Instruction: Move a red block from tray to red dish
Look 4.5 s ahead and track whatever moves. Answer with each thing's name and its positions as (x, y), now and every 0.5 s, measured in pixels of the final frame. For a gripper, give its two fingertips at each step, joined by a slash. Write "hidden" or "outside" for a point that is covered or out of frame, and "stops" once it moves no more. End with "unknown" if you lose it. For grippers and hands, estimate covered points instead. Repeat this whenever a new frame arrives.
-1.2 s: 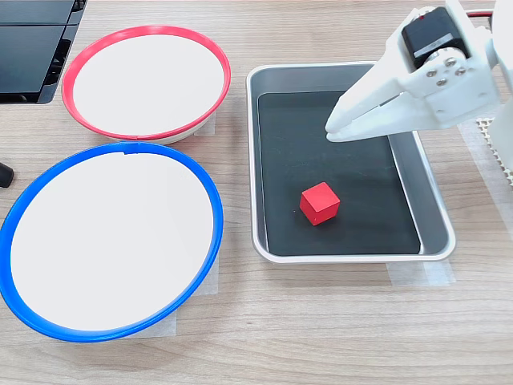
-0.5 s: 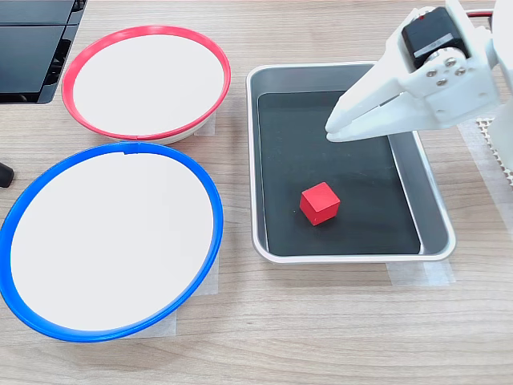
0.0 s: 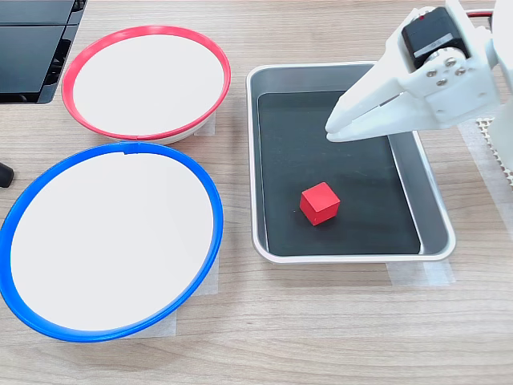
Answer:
red block: (320, 204) (320, 204) (320, 204) (321, 198) (226, 154) (130, 110) (127, 101) stops
white robot gripper: (326, 129)/(328, 138) (338, 140)/(350, 146) (294, 209)/(340, 192) (304, 207)/(338, 191) (206, 144)/(260, 139) (109, 81)/(181, 87) (179, 70)/(214, 84) (308, 117)/(309, 126) (325, 124)/(326, 133) (325, 126)/(327, 135)

